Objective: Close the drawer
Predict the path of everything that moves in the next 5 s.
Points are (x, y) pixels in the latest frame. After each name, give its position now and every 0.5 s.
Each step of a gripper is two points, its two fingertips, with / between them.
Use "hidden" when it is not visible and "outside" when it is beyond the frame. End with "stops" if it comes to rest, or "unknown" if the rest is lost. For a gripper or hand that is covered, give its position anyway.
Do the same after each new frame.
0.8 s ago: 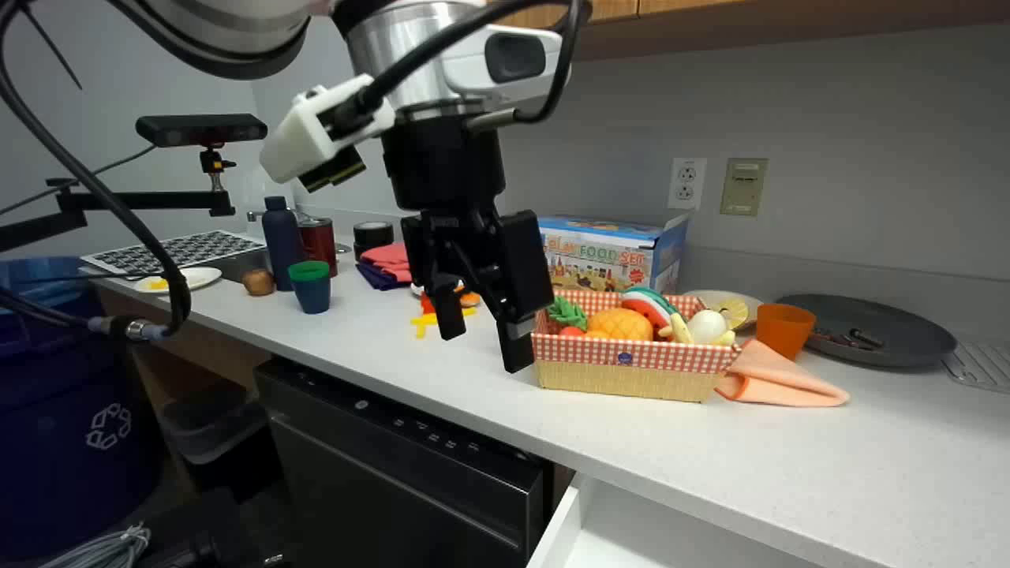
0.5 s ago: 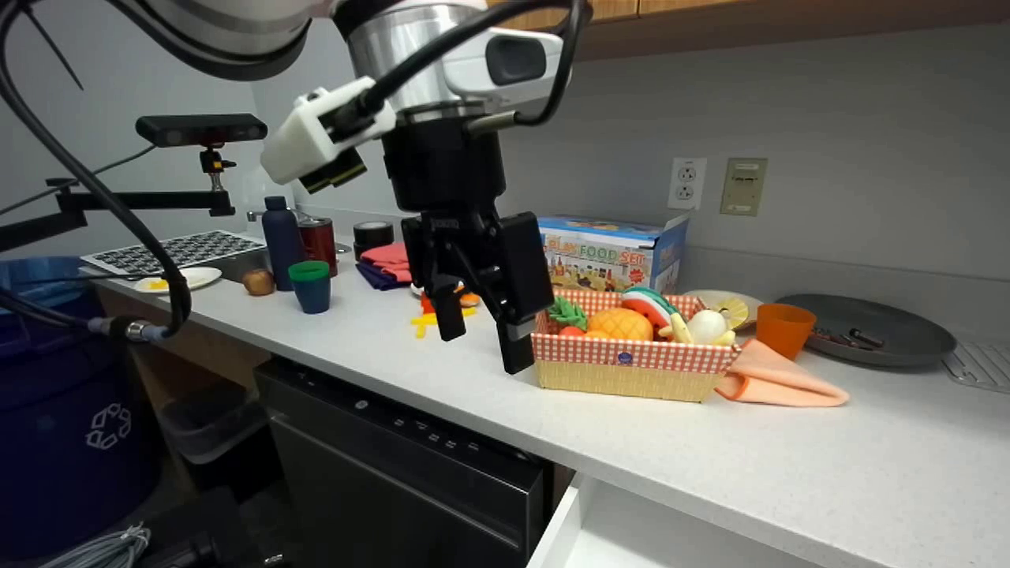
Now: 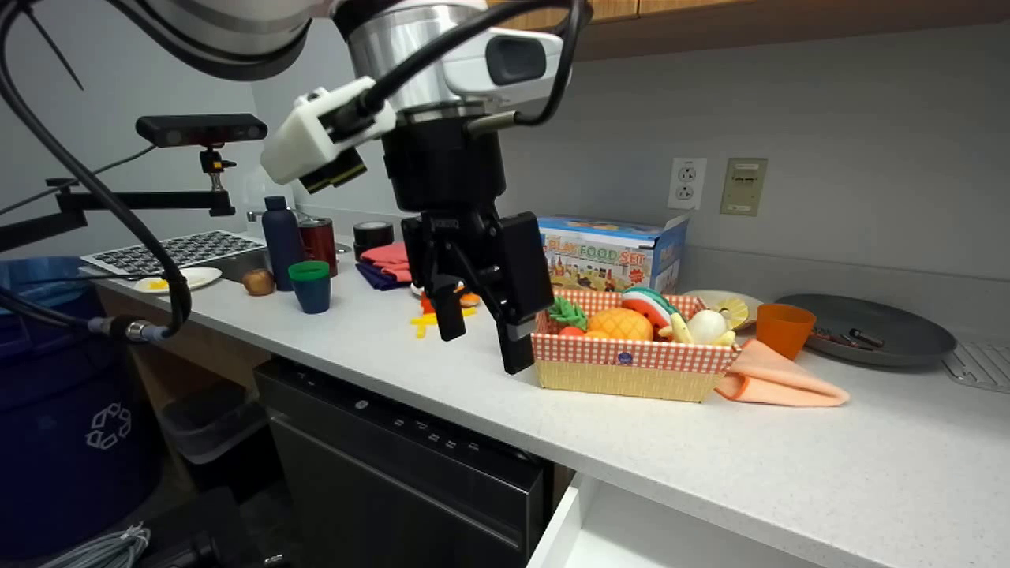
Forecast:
gripper: (521, 366)/(458, 338) (521, 366)/(458, 338) (521, 366)/(458, 338) (521, 366)/(458, 338) (521, 366)/(458, 338) (529, 395)/(466, 356) (555, 506)/(487, 433) (555, 511)/(487, 436) outside/(518, 519) outside outside

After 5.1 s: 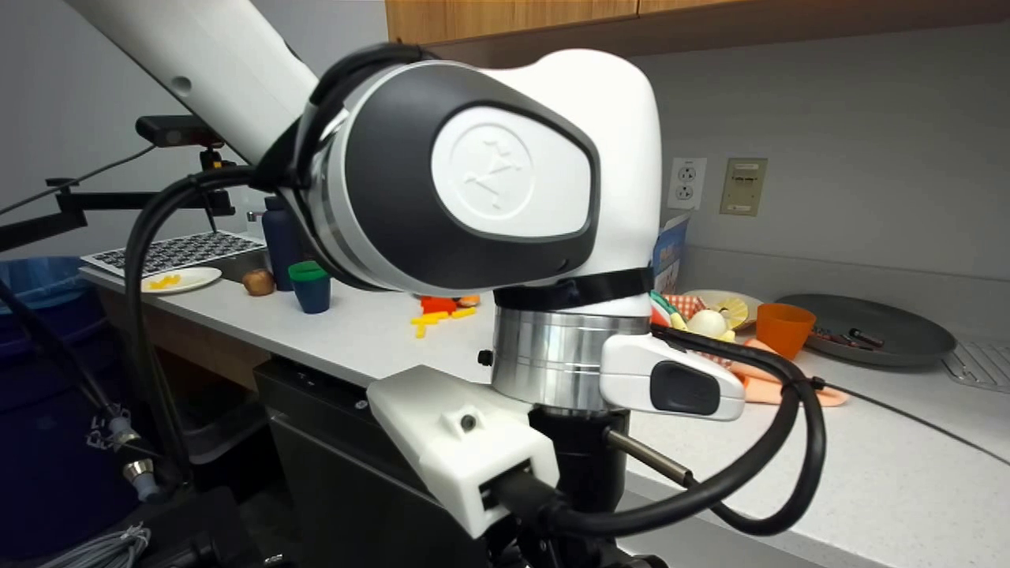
wooden drawer with white interior: (656, 540) (656, 540) hidden hidden hidden hidden (641, 540) (628, 536) stops
gripper: outside outside outside outside outside outside outside (668, 566)/(588, 528) (673, 553)/(590, 517) (644, 486)/(557, 459) (612, 412)/(525, 396)

